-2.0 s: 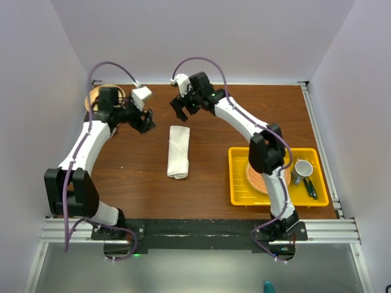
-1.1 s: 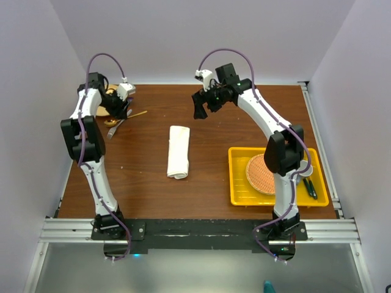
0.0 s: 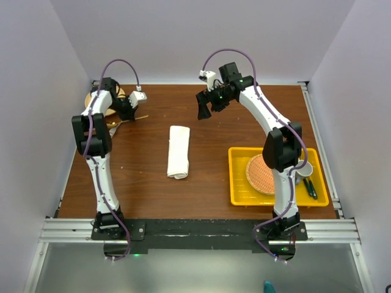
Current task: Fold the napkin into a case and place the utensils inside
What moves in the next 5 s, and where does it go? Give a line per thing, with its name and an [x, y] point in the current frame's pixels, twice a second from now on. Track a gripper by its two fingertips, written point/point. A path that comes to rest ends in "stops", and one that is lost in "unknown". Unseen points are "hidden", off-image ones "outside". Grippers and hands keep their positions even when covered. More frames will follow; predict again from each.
gold spoon: [127, 121] [130, 122] [144, 128] [159, 133] [162, 115] [166, 98] [168, 86] [166, 89] [165, 90] [164, 95] [168, 108]
robot's left gripper: [135, 120]/[135, 120] [140, 122]/[140, 122] [149, 114]/[149, 114] [168, 135]/[168, 135] [171, 135]/[171, 135] [139, 78]/[153, 87] [156, 76]/[164, 76] [159, 88]/[165, 86] [162, 88]/[165, 86] [165, 86]/[165, 86] [169, 109]/[169, 109]
robot's right gripper: [199, 118]/[211, 110] [198, 118]/[211, 110] [191, 118]/[201, 113] [183, 133]/[189, 133] [177, 147]/[177, 147] [181, 119]/[181, 119] [173, 118]/[173, 118] [174, 115]/[174, 115] [172, 117]/[172, 117] [169, 121]/[174, 119] [185, 123]/[193, 121]

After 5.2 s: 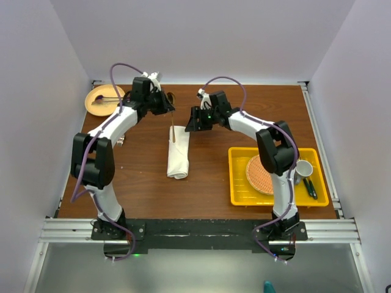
gold spoon: [172, 117] [177, 121] [180, 126] [181, 134] [182, 139] stops
silver fork: [125, 129] hidden hidden [125, 129] [125, 129] [125, 129] [125, 129] [126, 129] [129, 127] [142, 131] [162, 137]
robot's left gripper: [173, 109]/[173, 109] [180, 111]/[180, 111] [182, 118]/[182, 118] [183, 130]/[183, 130] [183, 138]/[183, 138] [181, 144]/[186, 143] [139, 105]/[148, 105] [121, 129]/[128, 131] [126, 134]/[126, 134] [146, 117]/[146, 117] [167, 136]/[167, 136]
robot's right gripper: [186, 130]/[193, 130] [187, 131]/[194, 131] [186, 131]/[191, 132] [189, 133]/[189, 133] [189, 132]/[189, 132] [189, 133]/[189, 133] [186, 130]/[191, 132] [183, 126]/[195, 129] [182, 121]/[194, 119] [188, 114]/[195, 98] [185, 140]/[178, 123]

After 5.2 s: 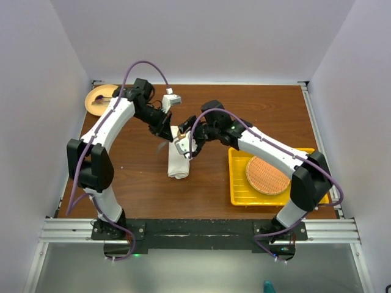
silver fork: [169, 140] [167, 136] [167, 111] [165, 94] [164, 93] [164, 95] [165, 98] [165, 99] [169, 105] [174, 114] [177, 118]
robot's left gripper: [173, 140]/[173, 140] [163, 124]/[172, 130] [128, 73]/[142, 75] [162, 88]/[166, 87] [162, 91]/[165, 89] [162, 91]/[165, 90] [163, 92]/[165, 91] [168, 94]/[168, 94] [172, 102]/[172, 102] [179, 112]/[179, 112] [179, 114]/[179, 114]
robot's right gripper: [185, 141]/[178, 128] [181, 137]/[181, 137] [184, 91]/[184, 91] [164, 104]/[164, 104] [164, 98]/[164, 98] [165, 104]/[165, 104] [166, 105]/[166, 105] [164, 107]/[166, 107] [188, 107]/[195, 107] [191, 130]/[196, 130] [190, 129]/[194, 129]

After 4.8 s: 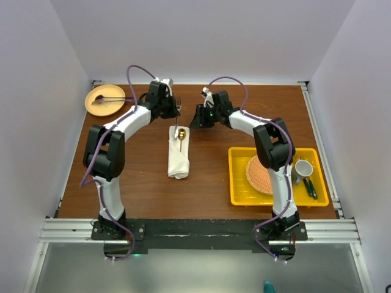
silver fork: [177, 118] [177, 119] [176, 123] [175, 128] [175, 132] [174, 134] [173, 136] [173, 138] [172, 140] stops
robot's left gripper: [179, 115]/[179, 115] [178, 115]/[178, 115] [178, 119]/[178, 119] [178, 124]/[178, 124] [176, 131]/[176, 131] [176, 132]/[176, 132] [175, 136]/[175, 136] [173, 140]/[174, 140] [171, 142]/[175, 141] [175, 110]/[180, 111] [175, 110]/[176, 112]
robot's right gripper: [190, 127]/[194, 127] [189, 129]/[193, 130] [189, 128]/[191, 129] [190, 128]/[190, 128] [190, 128]/[190, 128] [185, 129]/[188, 130] stops

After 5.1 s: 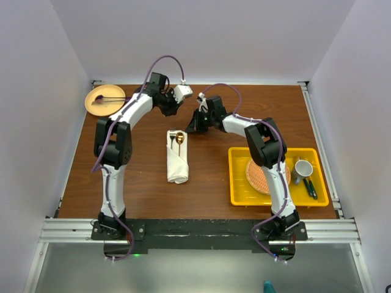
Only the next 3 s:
robot's left gripper: [175, 111]/[176, 113] [176, 120]/[176, 122] [175, 129]/[175, 129] [176, 131]/[176, 132] [174, 128]/[175, 132] [149, 85]/[162, 99] [134, 94]/[150, 103]
robot's right gripper: [186, 131]/[186, 131] [186, 131]/[186, 131] [186, 131]/[186, 131] [186, 131]/[186, 131] [185, 131]/[185, 131] [181, 127]/[188, 128] [199, 108]/[214, 104]

